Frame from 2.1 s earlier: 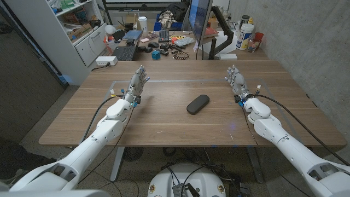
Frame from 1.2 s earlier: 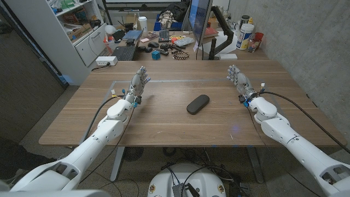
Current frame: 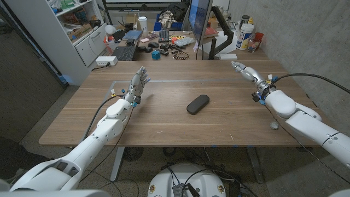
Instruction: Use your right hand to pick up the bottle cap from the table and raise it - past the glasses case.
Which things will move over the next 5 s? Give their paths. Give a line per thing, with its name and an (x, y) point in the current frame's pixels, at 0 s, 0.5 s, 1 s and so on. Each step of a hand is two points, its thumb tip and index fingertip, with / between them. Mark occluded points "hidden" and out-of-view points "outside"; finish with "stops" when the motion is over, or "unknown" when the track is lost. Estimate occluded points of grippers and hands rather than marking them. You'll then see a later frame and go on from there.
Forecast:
right robot hand: (234, 67)/(231, 62) (234, 64)/(234, 60) (237, 64)/(238, 59) (242, 64)/(243, 58) (248, 64)/(251, 58) (258, 67)/(261, 58) (268, 69)/(273, 58) (275, 72)/(282, 61) (280, 77)/(288, 66) (284, 83)/(292, 72) (285, 88)/(294, 77)

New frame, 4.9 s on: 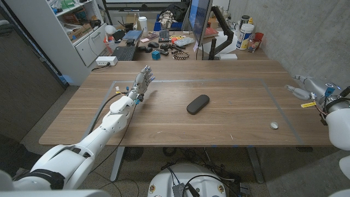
right robot hand: (285, 86)/(294, 76) (284, 92)/(294, 79) (286, 97)/(295, 84) (286, 102)/(294, 88) (286, 105)/(293, 92) (285, 108)/(291, 96) (284, 112)/(289, 100) (284, 114)/(288, 103) (283, 117)/(287, 106) (281, 119)/(285, 108) (277, 122)/(282, 109)

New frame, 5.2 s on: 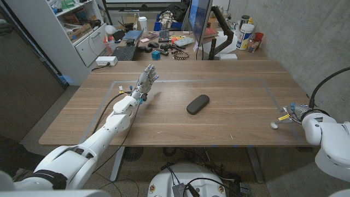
small white bottle cap: (274, 125) (274, 126) (275, 126) (275, 126) (275, 126) (275, 126) (275, 126) (275, 126) (274, 125) (272, 122) (270, 116)
right robot hand: (275, 123)/(281, 110) (271, 124)/(275, 111) (269, 125)/(273, 113) (270, 127)/(272, 116) (270, 128)/(272, 118) (271, 129)/(273, 120) (271, 129)/(273, 122) (272, 129)/(274, 122) (271, 128)/(273, 121) (270, 125)/(271, 119) (268, 119)/(269, 113)

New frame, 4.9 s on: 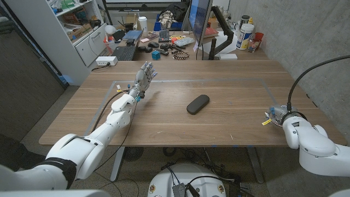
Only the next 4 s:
small white bottle cap: (270, 118) (269, 113) (271, 110) (272, 106) (273, 103) (274, 99) (274, 94) (275, 91) (276, 90)
right robot hand: (269, 120)/(269, 114) (267, 115)/(268, 109) (269, 112)/(270, 106) (270, 108)/(271, 103) (272, 105)/(272, 99) (272, 101)/(273, 95) (273, 96)/(273, 90) (274, 93)/(274, 87) (274, 91)/(275, 85)

